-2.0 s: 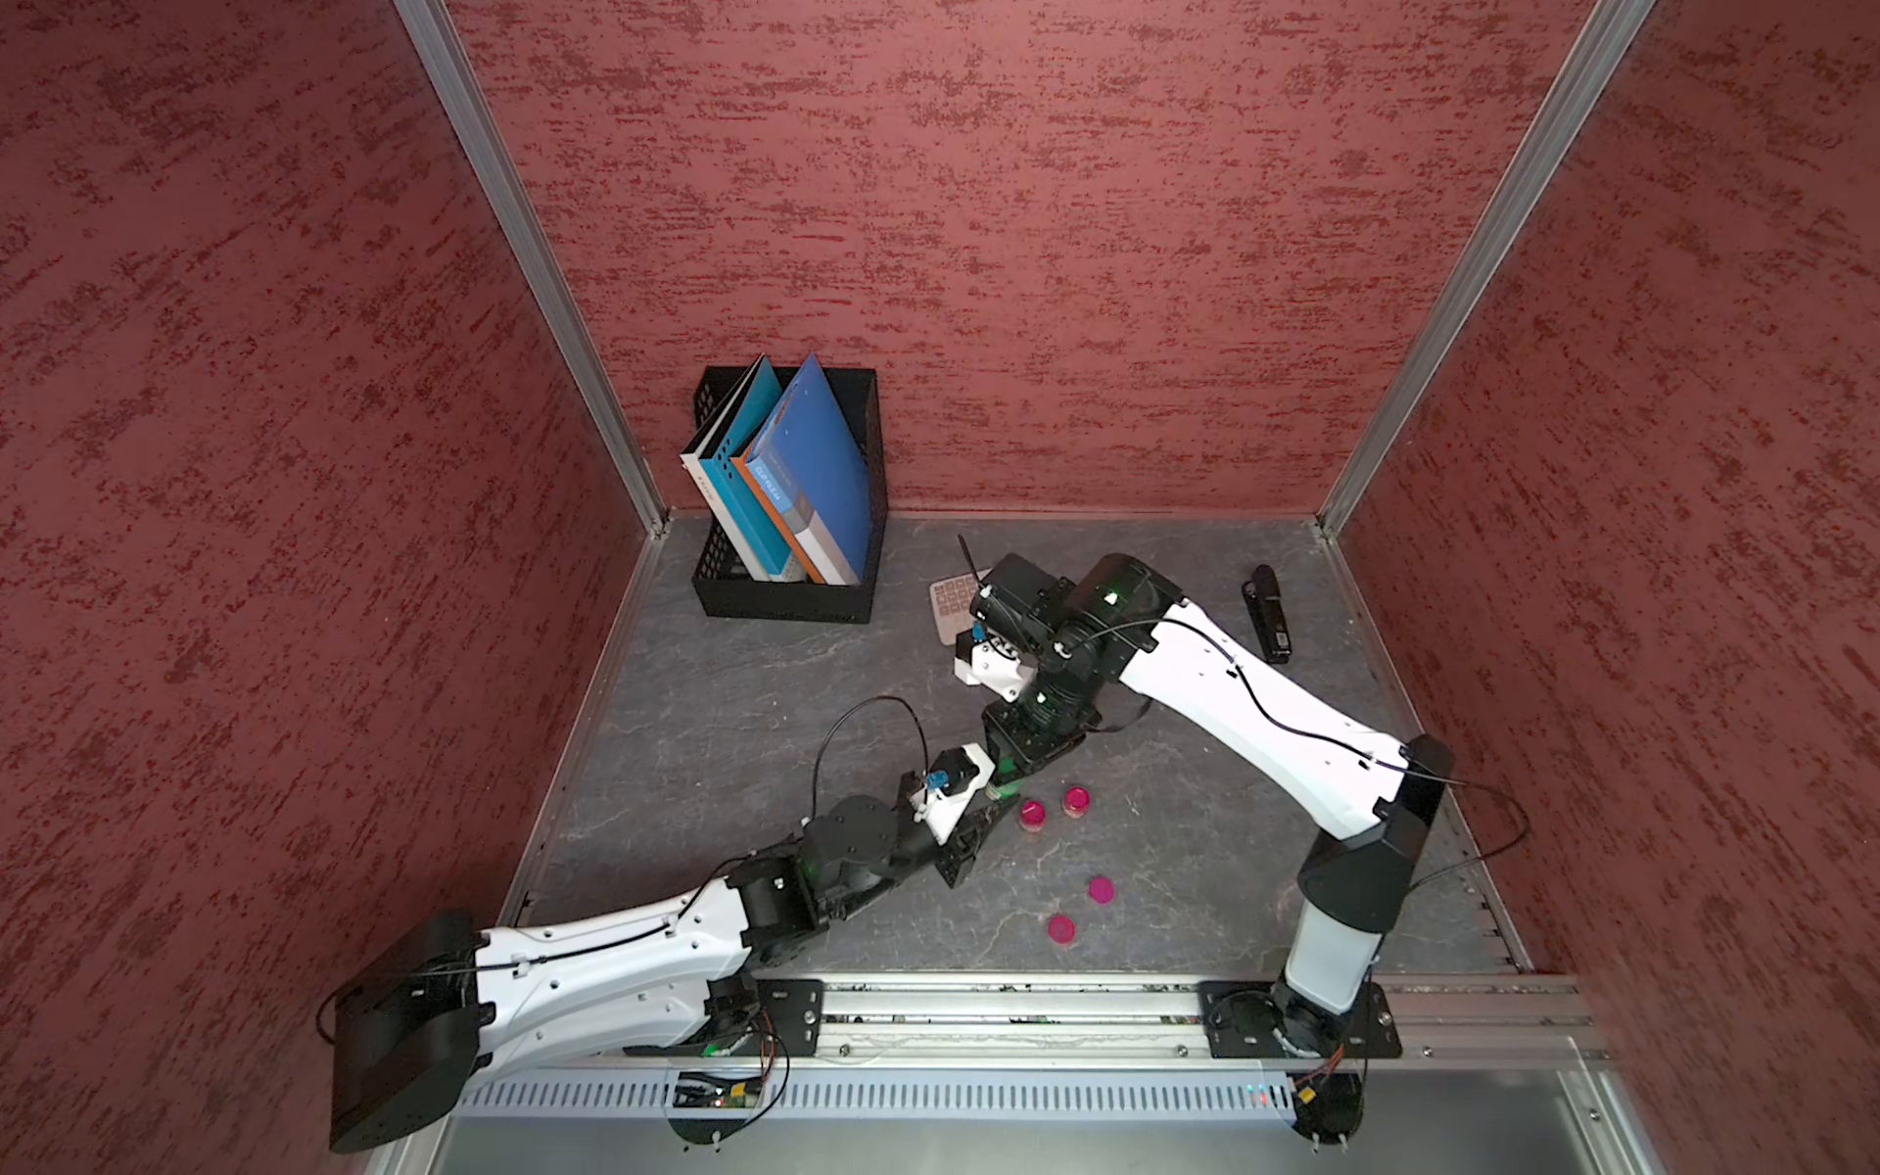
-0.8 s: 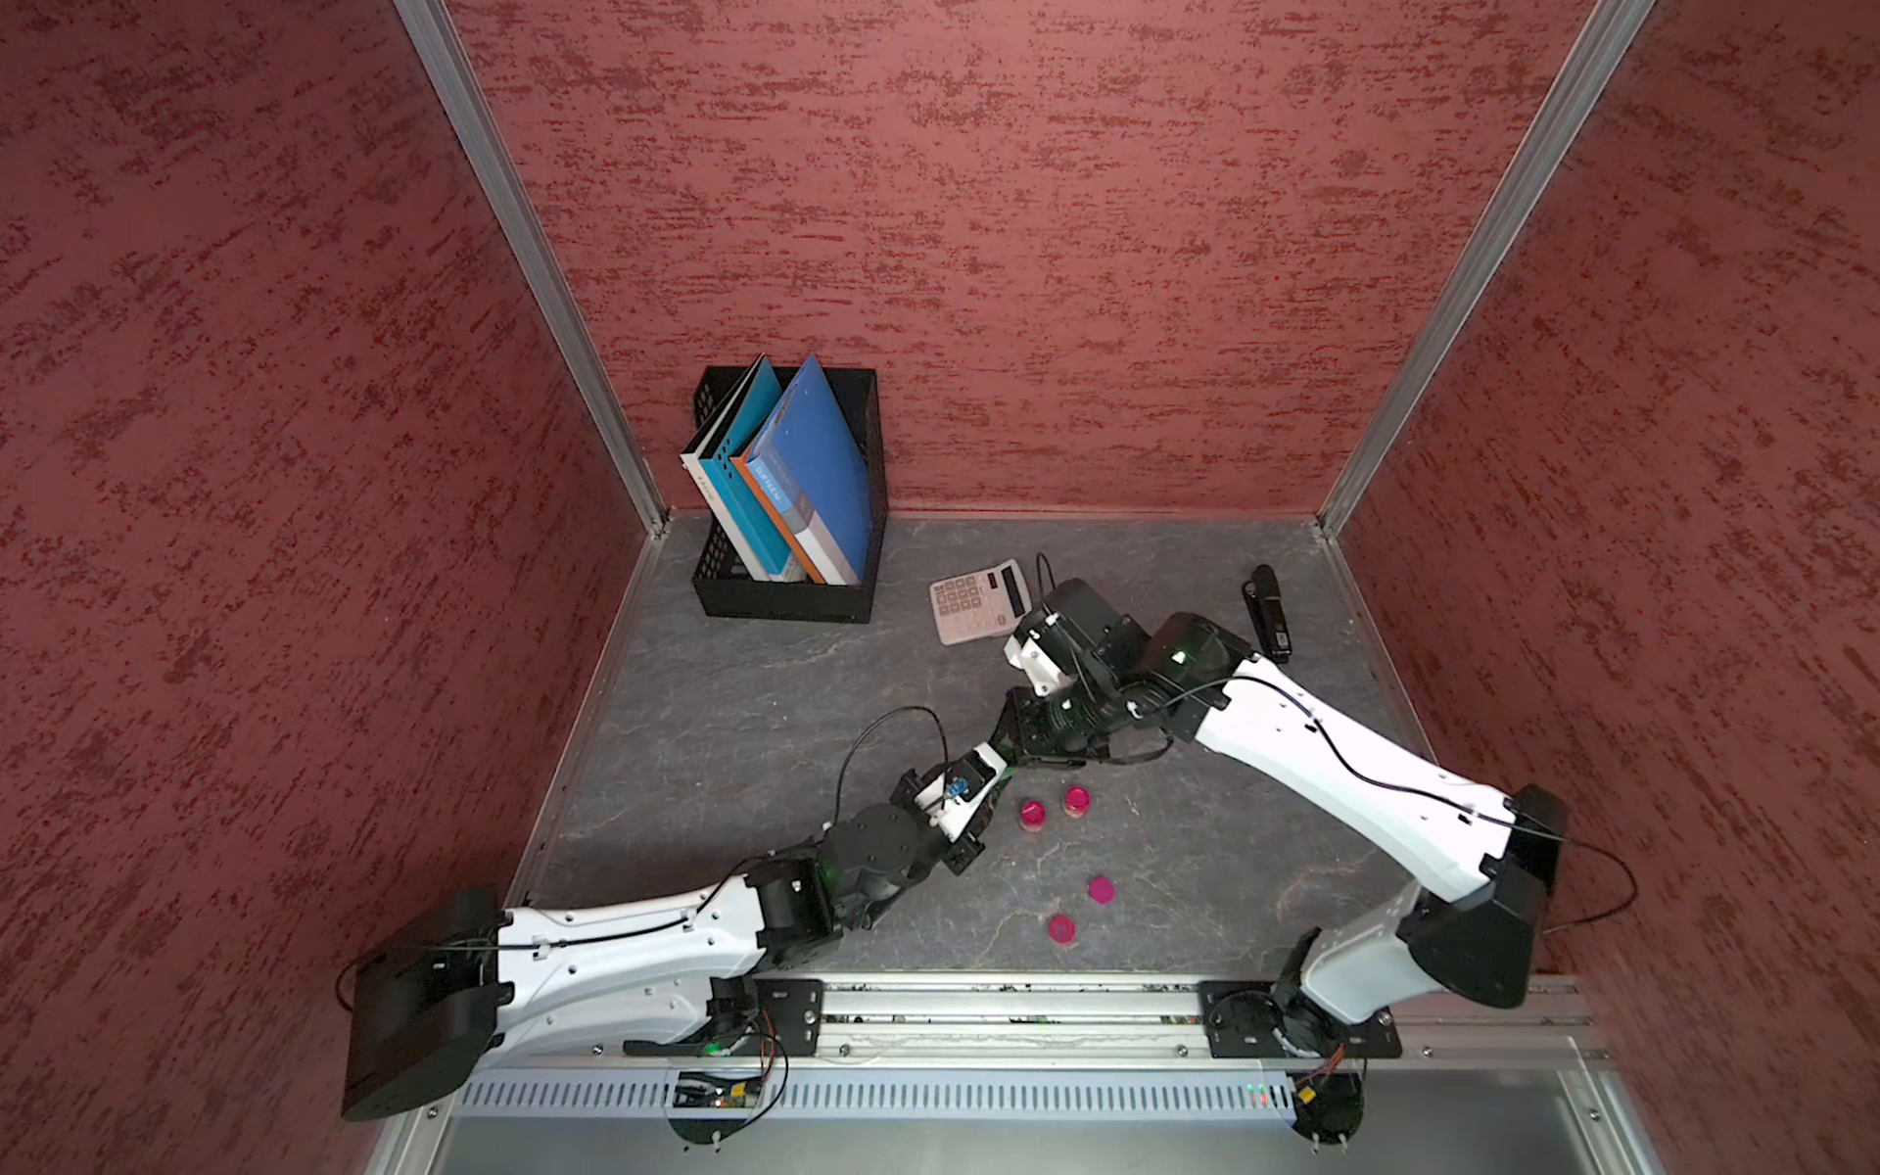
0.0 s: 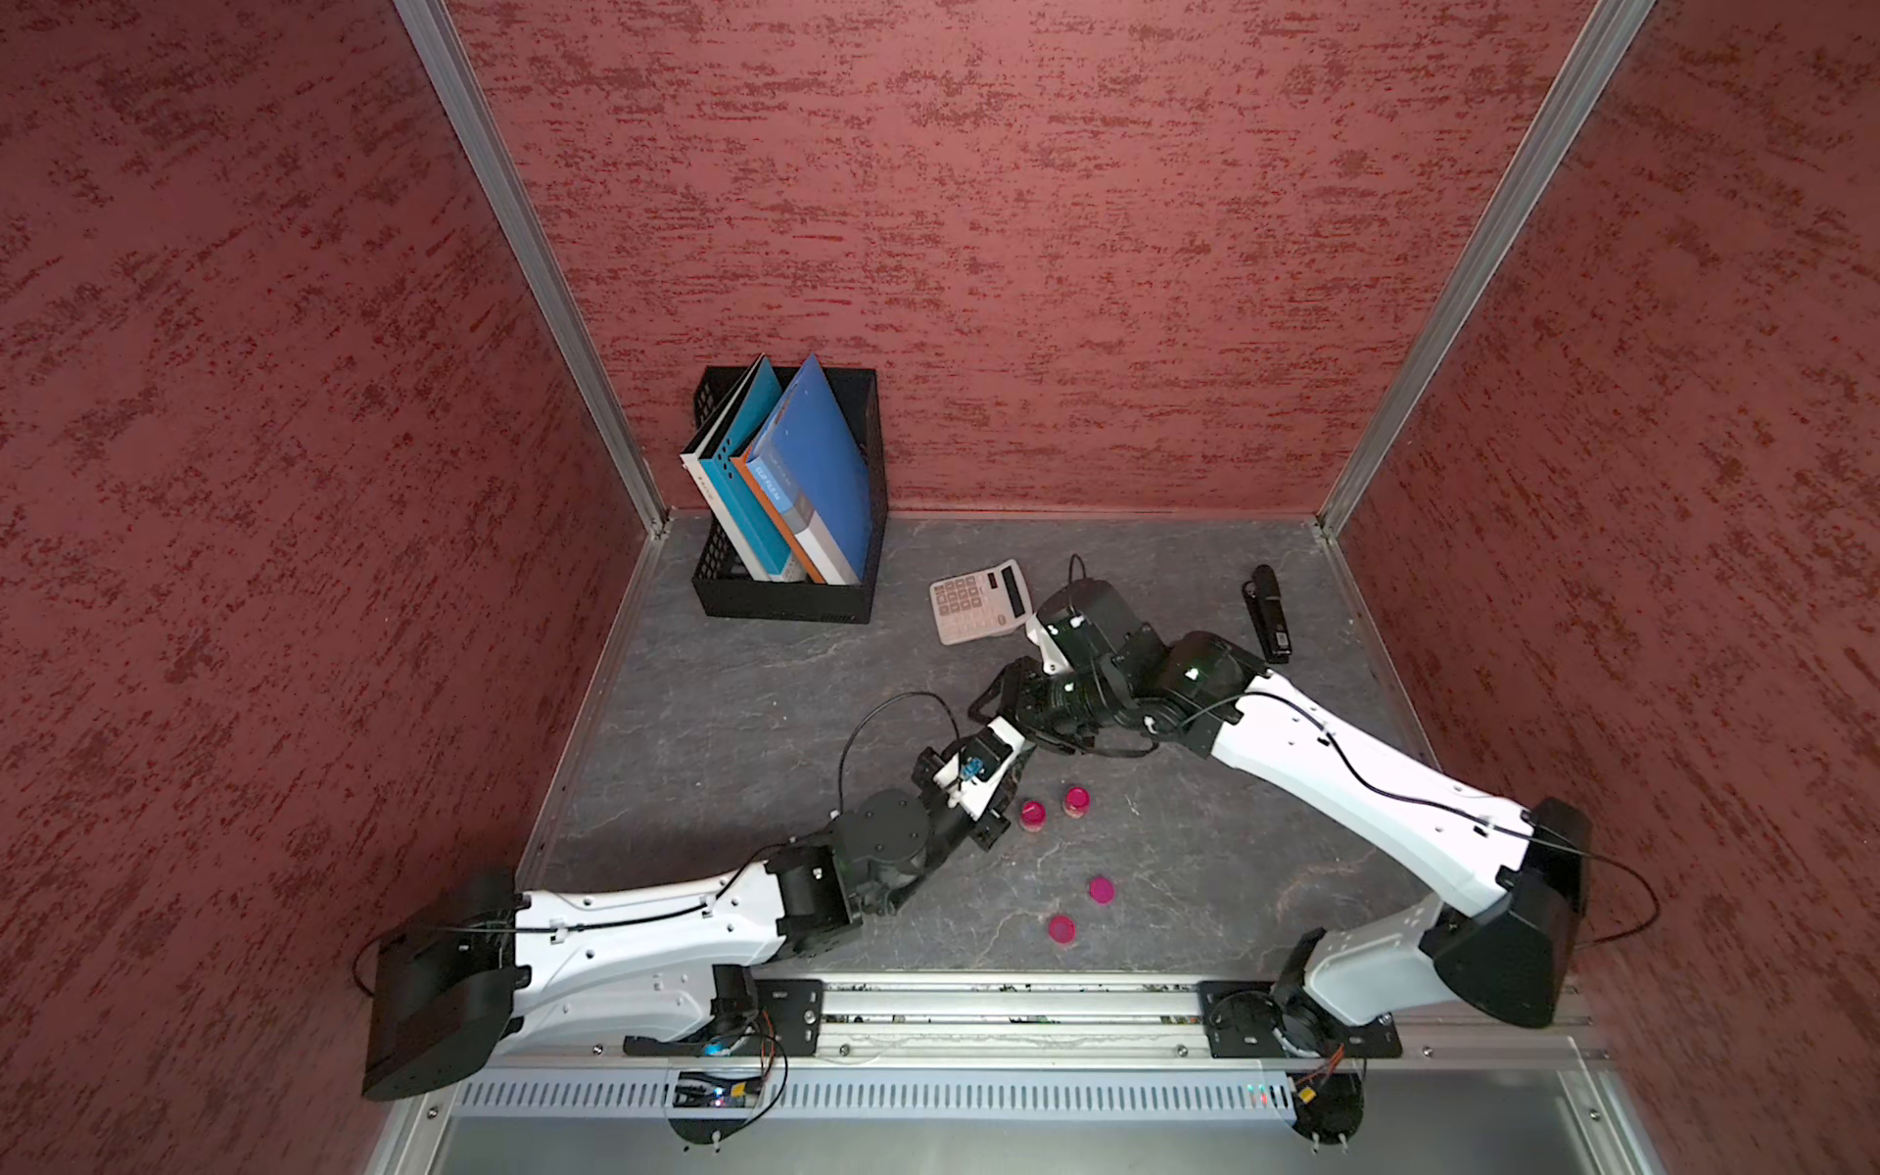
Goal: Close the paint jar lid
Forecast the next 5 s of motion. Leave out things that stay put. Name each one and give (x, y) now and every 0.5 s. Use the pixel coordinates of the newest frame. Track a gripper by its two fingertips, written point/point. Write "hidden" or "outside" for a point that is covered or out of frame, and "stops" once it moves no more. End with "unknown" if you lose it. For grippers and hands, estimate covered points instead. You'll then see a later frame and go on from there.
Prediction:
green paint jar with lid: hidden (969, 723) (967, 751) (973, 769) (981, 774) (984, 775) (987, 773) (1005, 773) hidden hidden hidden
robot's left gripper: (1009, 720)/(1032, 740) (975, 717)/(999, 735) (957, 748)/(975, 770) (979, 768)/(992, 792) (981, 772)/(994, 797) (982, 773)/(994, 798) (985, 769)/(1000, 793) (990, 745)/(1010, 767) (994, 685)/(1018, 702) (999, 687)/(1025, 703) (936, 728)/(958, 746)
robot's right gripper: (971, 720)/(1002, 732) (1023, 717)/(1064, 731) (1008, 721)/(1042, 708) (991, 778)/(1015, 757) (978, 778)/(1000, 760) (977, 773)/(993, 760) (979, 772)/(996, 762) (990, 756)/(1011, 755) (992, 690)/(1012, 697) (977, 678)/(1019, 693) (1018, 681)/(1060, 689)

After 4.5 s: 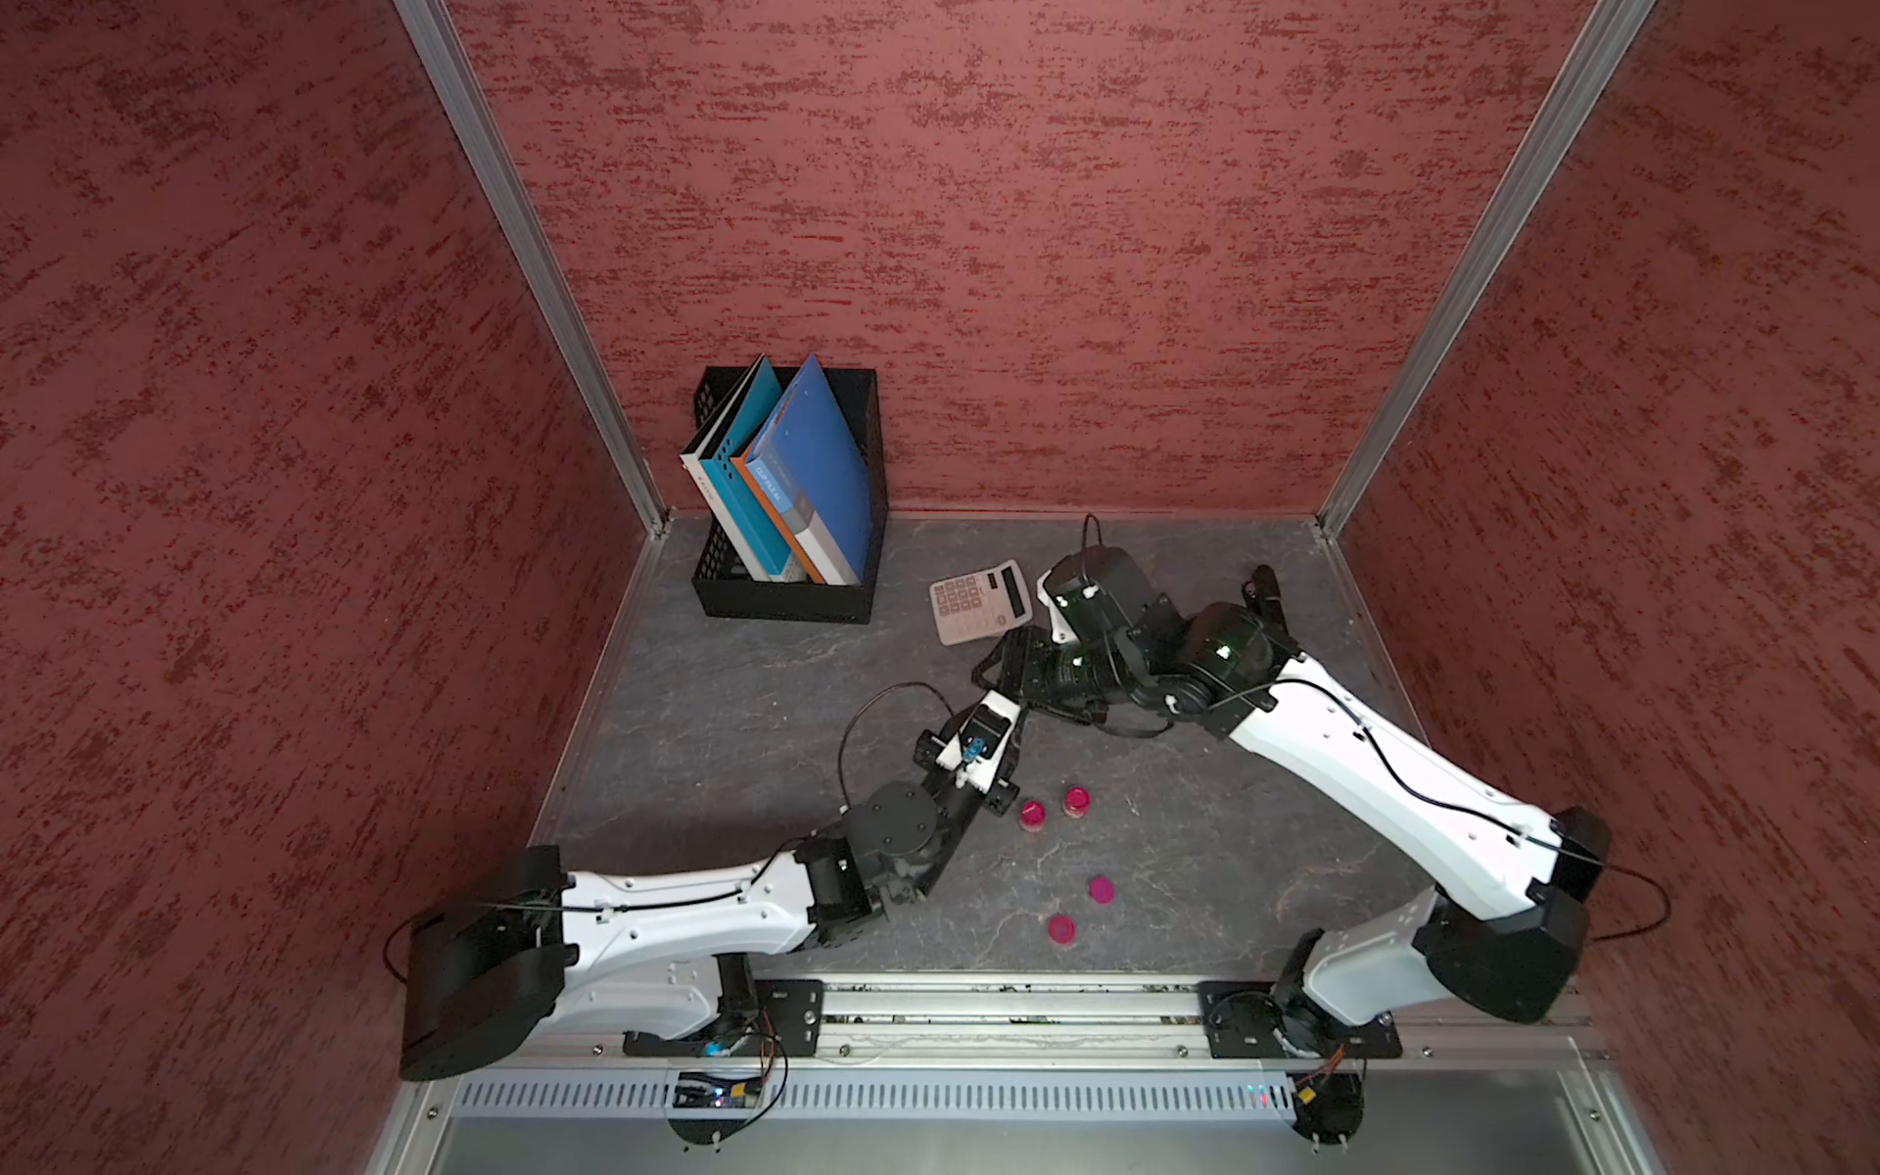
green paint jar with lid: hidden hidden hidden (969, 755) (968, 752) (967, 749) (981, 741) (1052, 717) (1118, 706) (1140, 702) (1137, 699)
robot's left gripper: (999, 687)/(1025, 703) (936, 728)/(958, 746) (959, 743)/(978, 764) (969, 739)/(988, 761) (970, 738)/(988, 759) (970, 737)/(988, 759) (967, 736)/(988, 759) (946, 726)/(988, 762) (927, 714)/(981, 744) stops
robot's right gripper: (977, 678)/(1019, 693) (1018, 681)/(1060, 688) (955, 710)/(994, 709) (967, 743)/(1006, 739) (965, 751)/(992, 749) (967, 751)/(989, 749) (968, 747)/(987, 745) (999, 706)/(1021, 702) (1137, 711)/(1159, 714) stops

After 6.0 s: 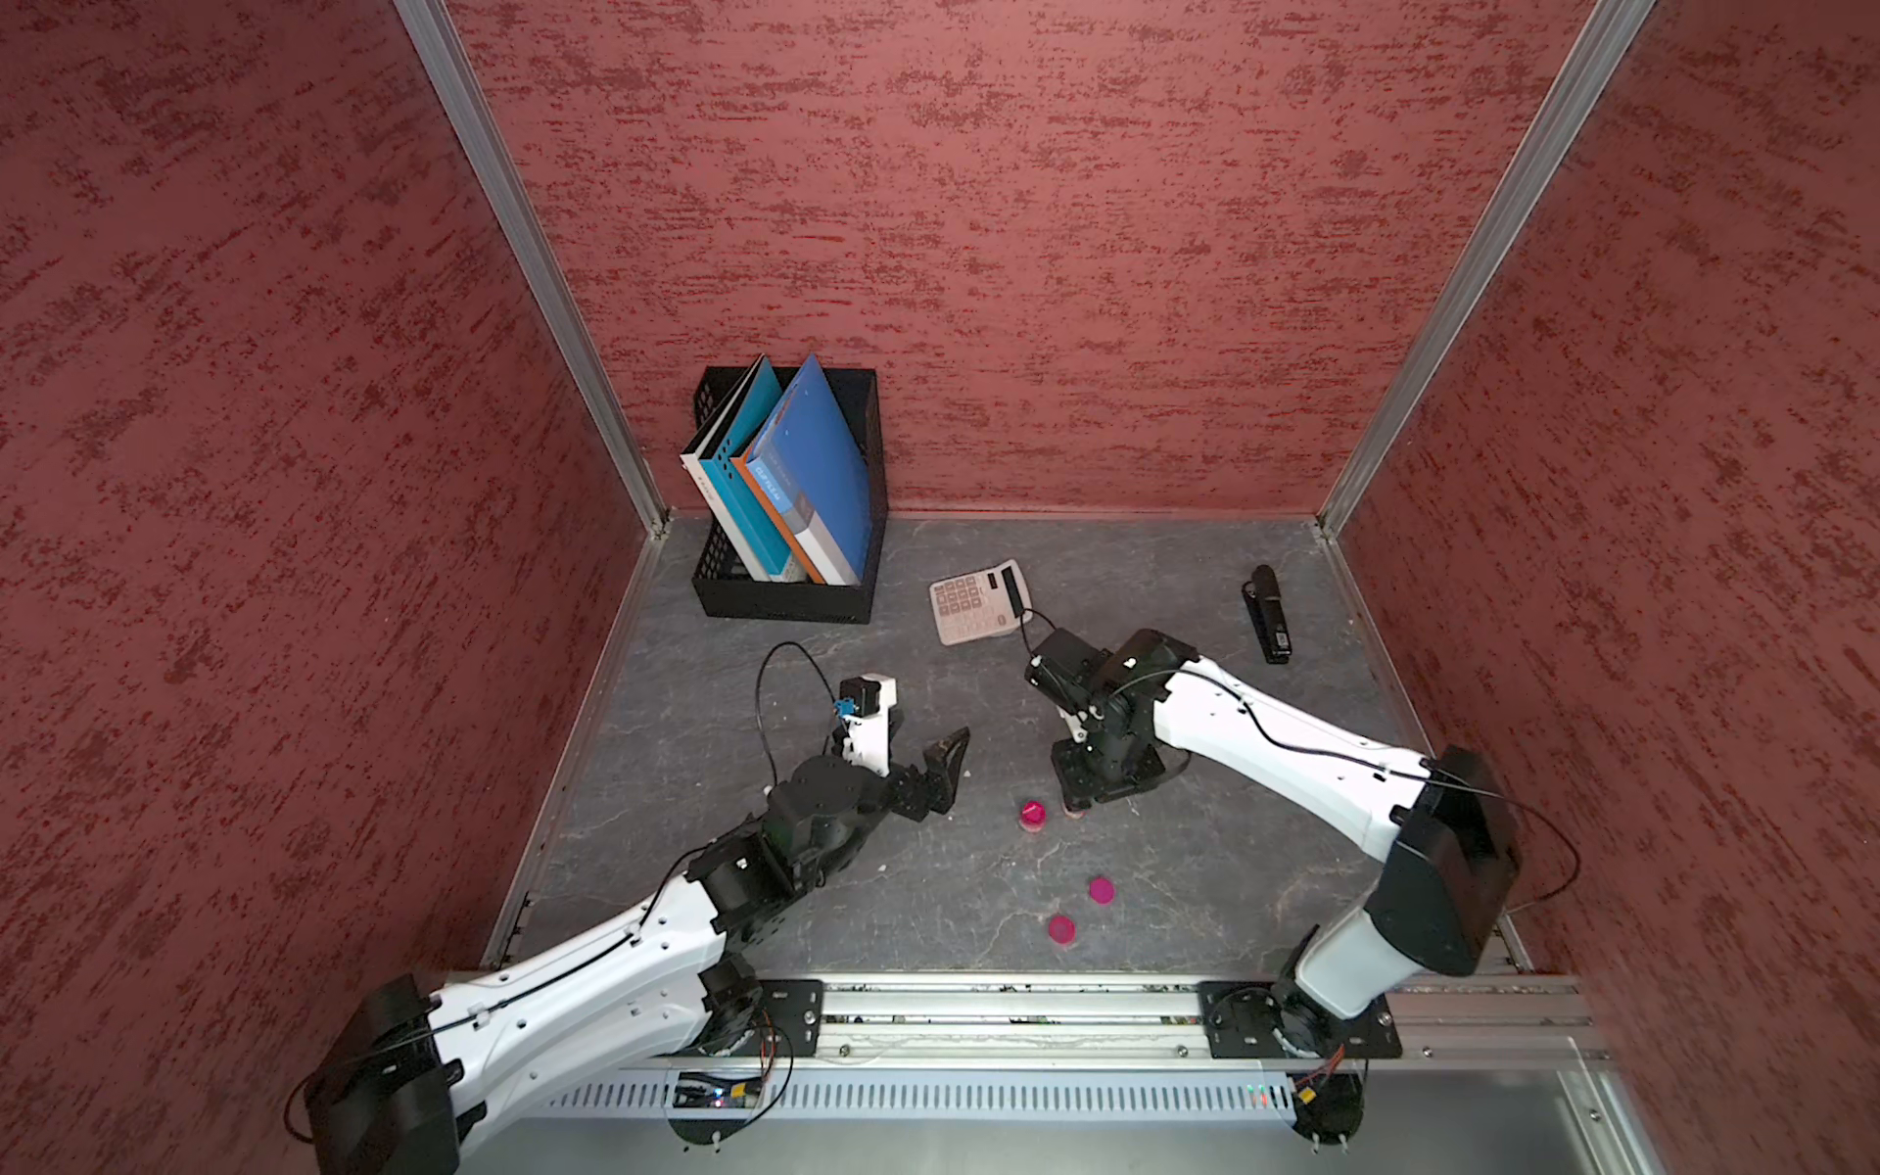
pink paint jar: hidden (1075, 799) (1075, 799) (1075, 799) (1075, 799) hidden (1066, 731) (1057, 732) (1054, 738) (1051, 744) (1039, 748)
robot's left gripper: (903, 713)/(966, 732) (893, 710)/(961, 733) (895, 714)/(963, 736) (895, 717)/(963, 739) (897, 718)/(964, 741) (913, 733)/(978, 765) (960, 732)/(1012, 786) (1026, 726)/(1058, 772) (1033, 732)/(1056, 764) stops
robot's right gripper: (1075, 801)/(1116, 789) (1061, 816)/(1102, 805) (1060, 803)/(1091, 796) (1064, 807)/(1091, 801) (1070, 810)/(1088, 806) (1066, 754)/(1084, 750) (1065, 742)/(1083, 738) (1045, 749)/(1063, 745) (1044, 759)/(1061, 754) (1043, 761)/(1063, 756) (1036, 717)/(1082, 708)

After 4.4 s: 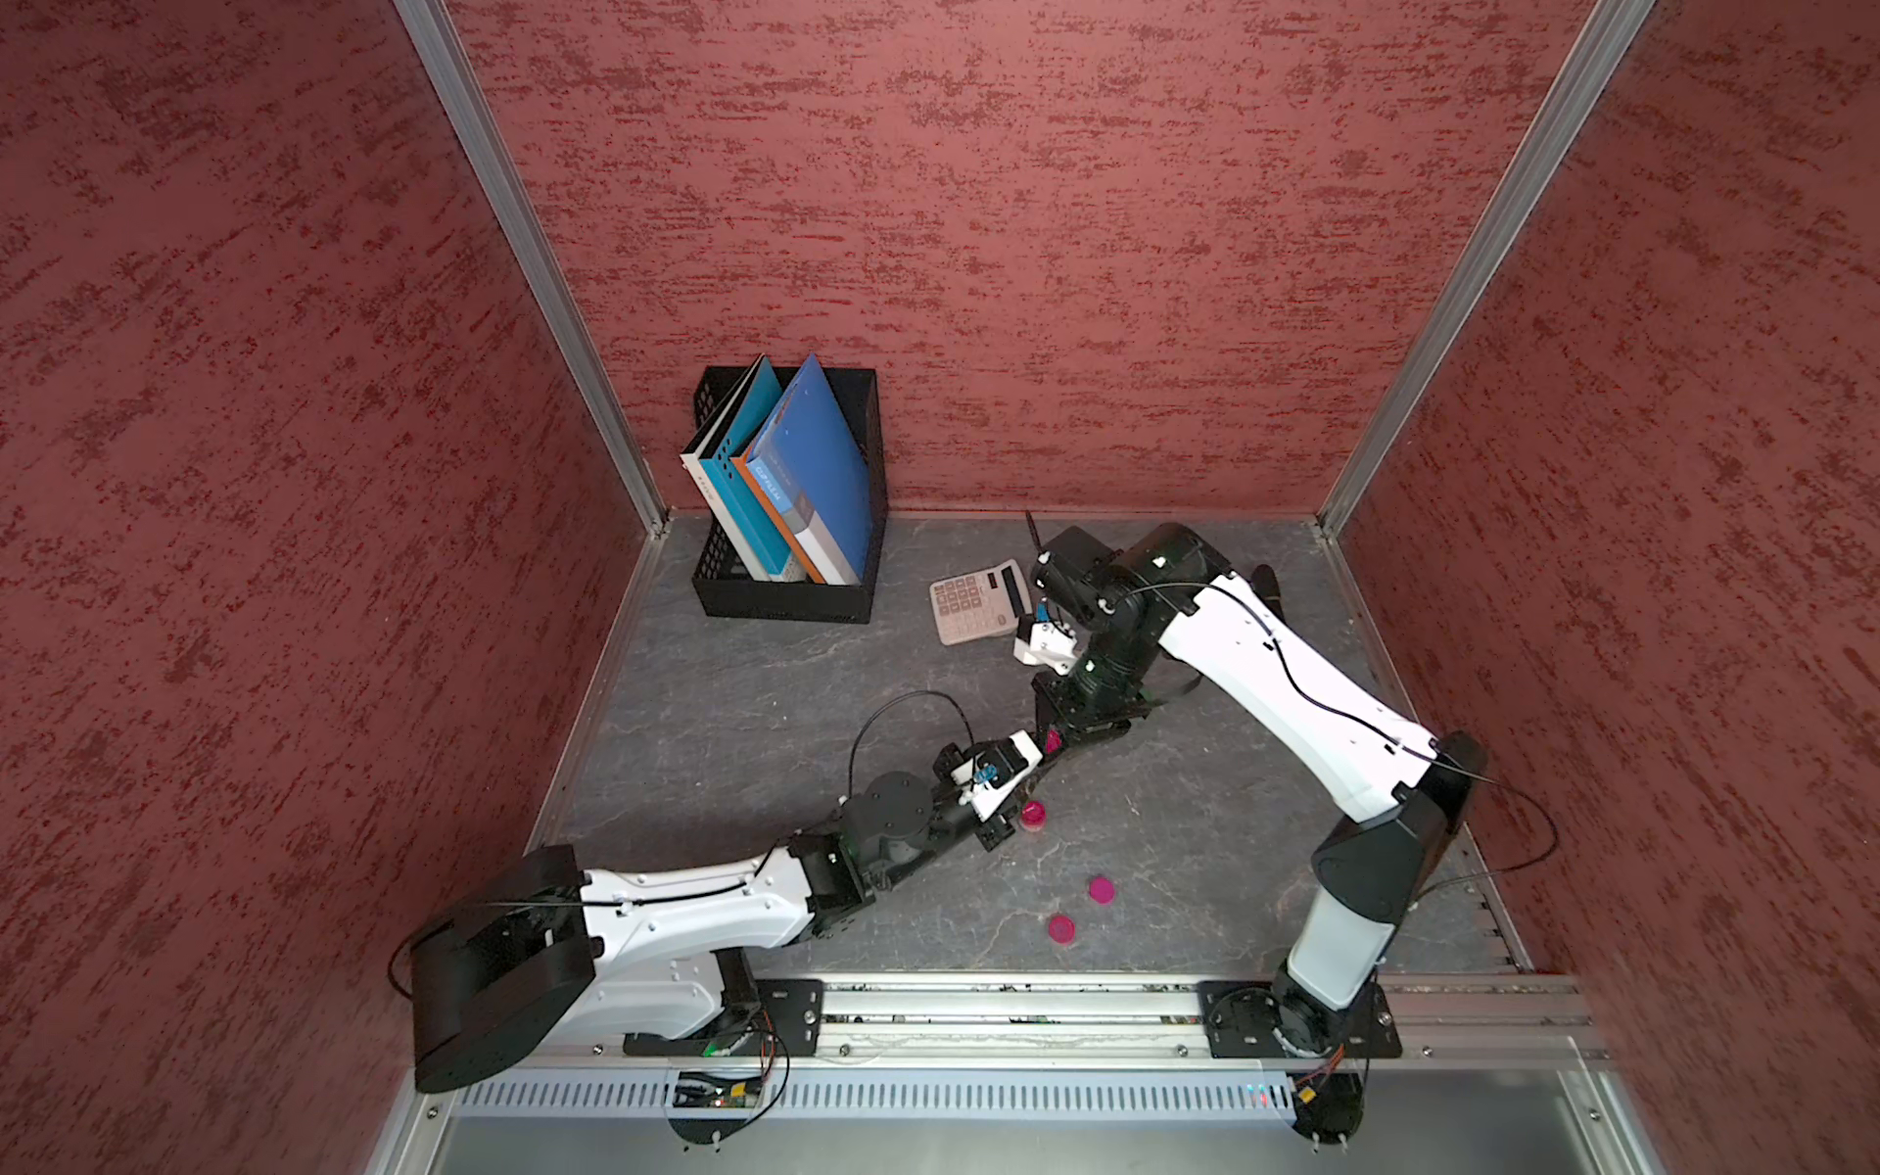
pink paint jar: (1052, 743) (1046, 749) (997, 742) (969, 731) (966, 735) (963, 737) (968, 739) (989, 747) (997, 749) stops
pink jar lid: (1101, 887) (1101, 887) (1101, 887) (1101, 887) hidden hidden hidden (1002, 720) (1004, 731) stops
robot's left gripper: (1035, 737)/(1052, 762) (1032, 740)/(1050, 764) (985, 736)/(1006, 757) (962, 726)/(984, 745) (954, 728)/(976, 746) (954, 731)/(976, 749) (954, 730)/(976, 748) (984, 736)/(1003, 756) stops
robot's right gripper: (1044, 760)/(1062, 756) (1031, 728)/(1074, 718) (1136, 835)/(1182, 829) (1100, 876)/(1137, 867) (1084, 895)/(1117, 883) (1091, 902)/(1118, 893) (1079, 868)/(1100, 861) (1002, 717)/(1022, 710) (998, 737)/(1018, 729) stops

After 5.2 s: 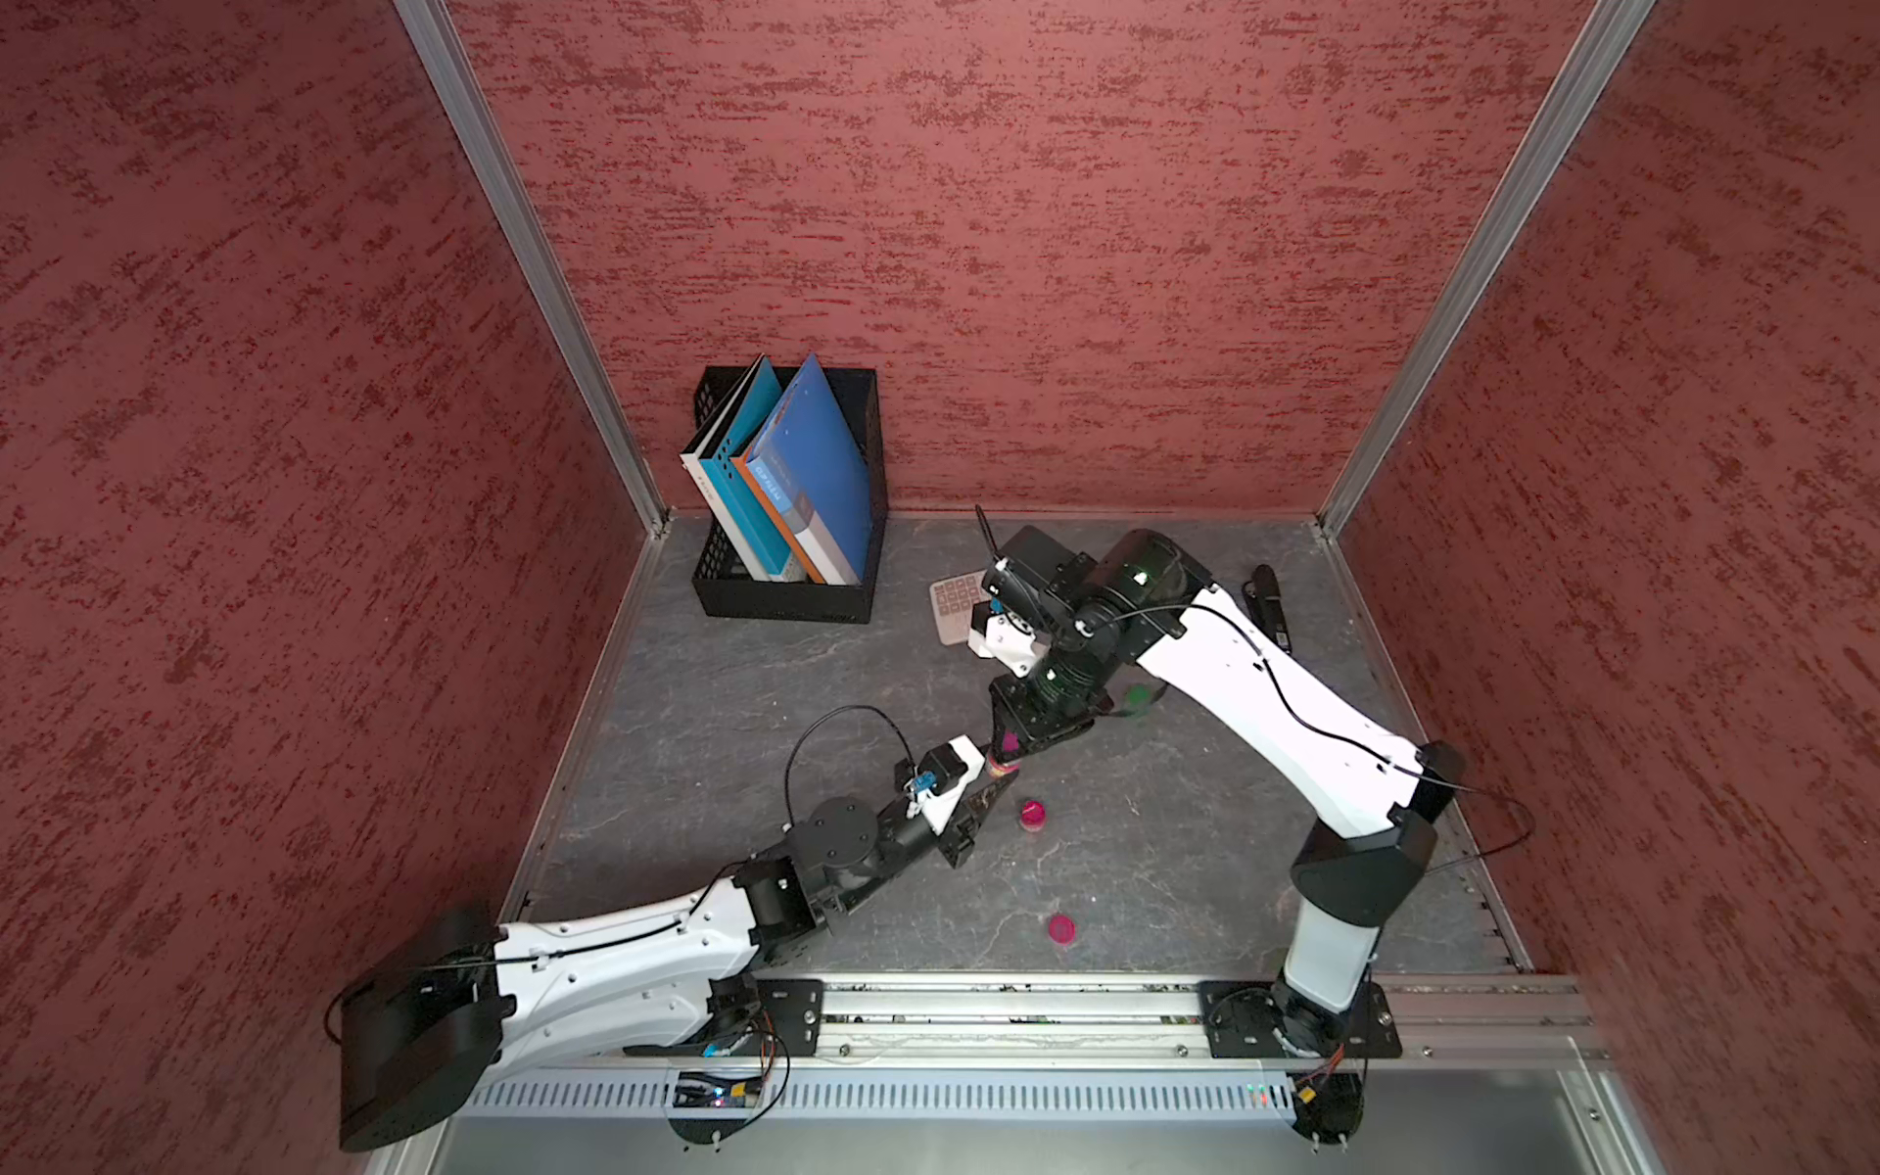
robot's right gripper: (1005, 751)/(1024, 743) (1009, 757)/(1028, 749) (1016, 766)/(1036, 759) (1018, 767)/(1039, 761) (1023, 768)/(1043, 761) (1014, 768)/(1042, 759) (1005, 763)/(1044, 751) (997, 736)/(1050, 719) (1013, 697)/(1047, 686) (999, 746)/(1030, 727) (989, 750)/(1022, 729)

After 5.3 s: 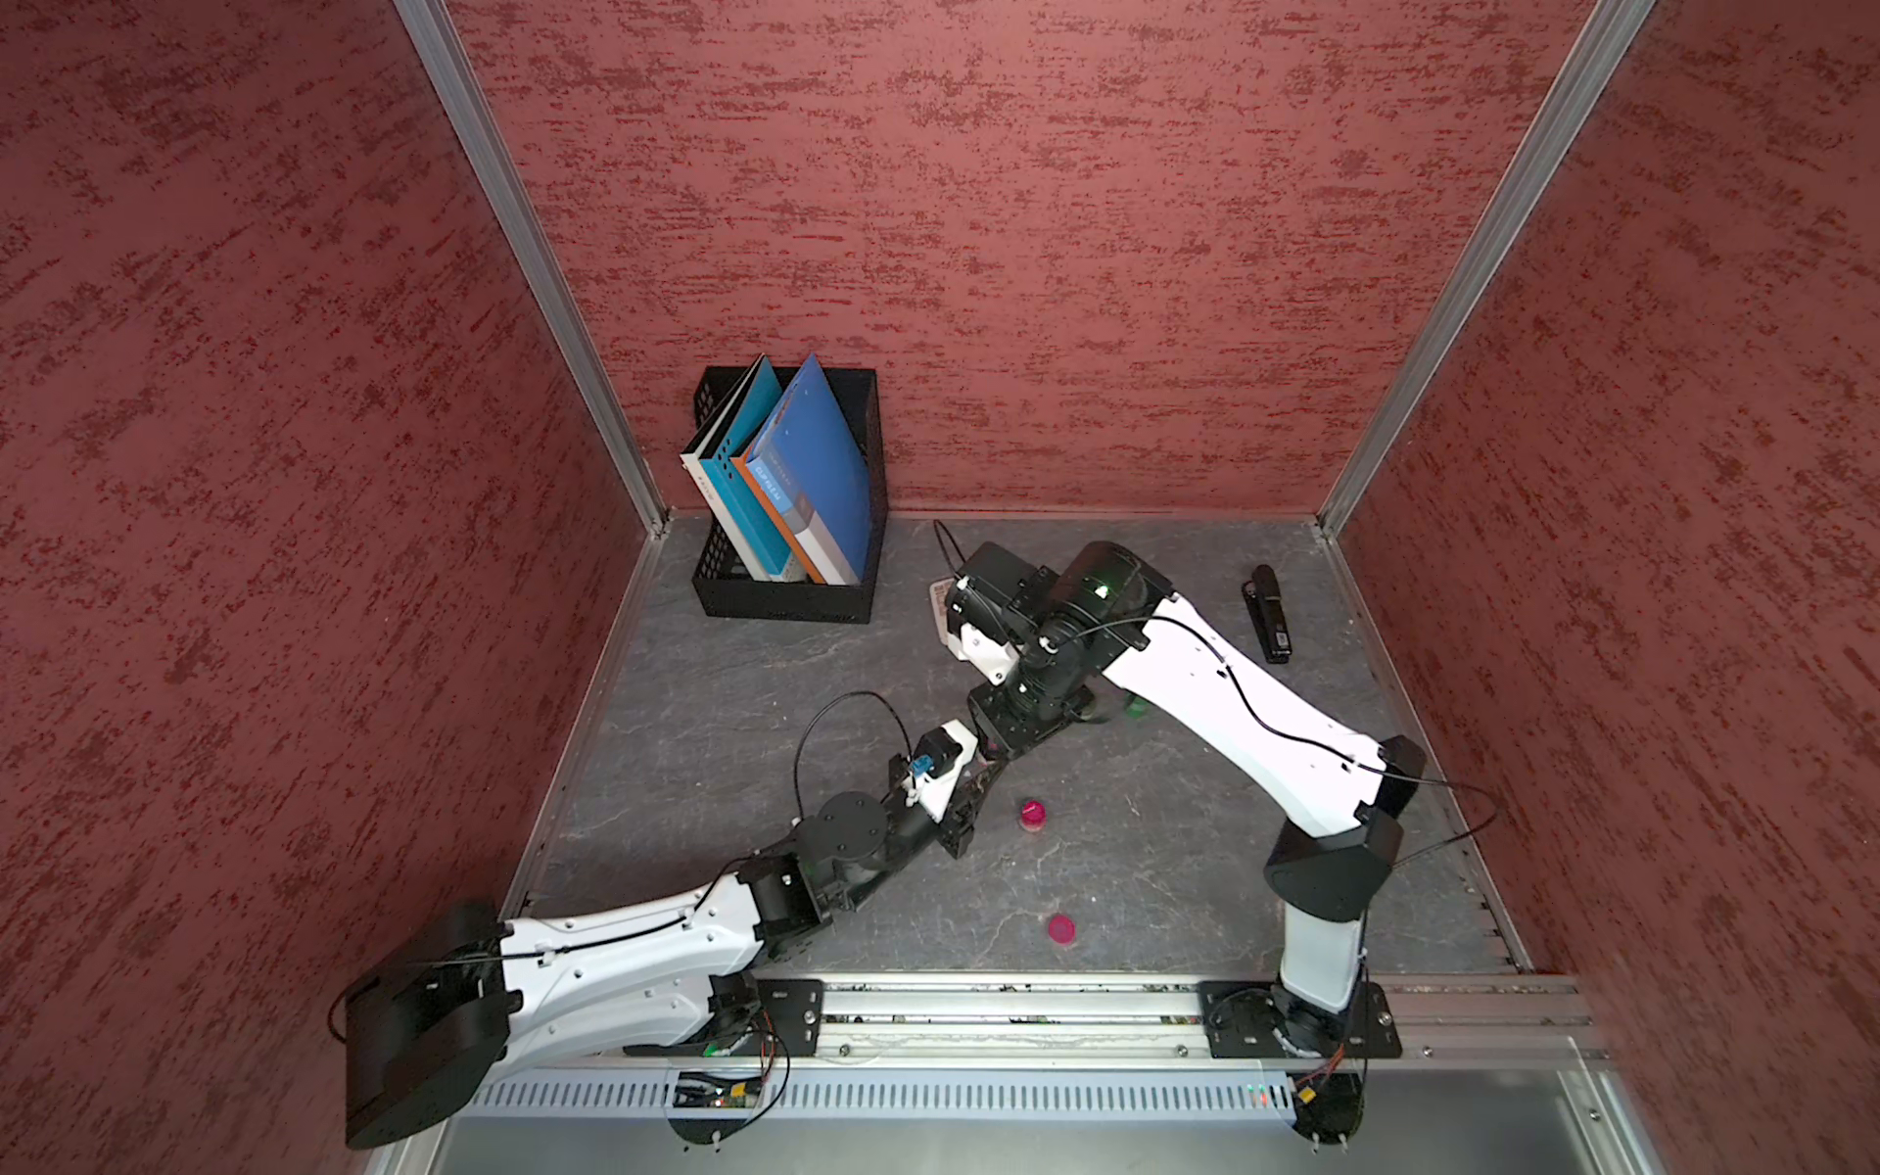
pink paint jar: (990, 749) (992, 752) (994, 755) (996, 758) (1010, 764) (1008, 764) (1004, 758) (1005, 757) (1011, 760) (1016, 764) (1031, 777)
pink jar lid: hidden hidden hidden (1002, 740) (1014, 749) (1011, 751) (1009, 747) (1010, 744) (1015, 745) (1019, 746) (1034, 764)

